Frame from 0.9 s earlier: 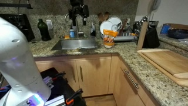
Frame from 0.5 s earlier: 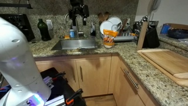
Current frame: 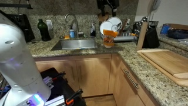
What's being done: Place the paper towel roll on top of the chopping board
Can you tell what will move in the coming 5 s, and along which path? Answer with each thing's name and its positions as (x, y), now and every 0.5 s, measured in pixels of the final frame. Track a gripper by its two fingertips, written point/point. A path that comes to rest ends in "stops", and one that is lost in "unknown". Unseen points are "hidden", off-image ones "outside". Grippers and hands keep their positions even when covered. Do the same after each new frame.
gripper: (114, 16)/(104, 16) (122, 17)/(112, 15) (136, 23)/(126, 22) (141, 20)/(131, 20) (144, 25)/(135, 24) (147, 26)/(138, 25) (149, 24)/(140, 24) (148, 30)/(140, 28) (148, 28)/(140, 27) (147, 29)/(142, 28) (146, 29)/(145, 29)

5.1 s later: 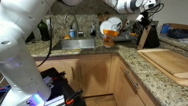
brown cardboard paper towel roll: (145, 36) (158, 24) (167, 34) (176, 46) (182, 59) hidden (186, 52) (183, 51) (181, 49) (184, 54) (184, 55)
gripper: (147, 29)/(146, 28) (159, 16)/(159, 16) (187, 2)/(187, 2) outside outside outside outside (185, 32)/(185, 32) outside outside outside

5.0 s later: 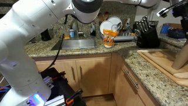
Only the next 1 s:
brown cardboard paper towel roll: (184, 55) (174, 54) (166, 53)
gripper: outside (167, 32)/(165, 29) (153, 17)/(151, 13)

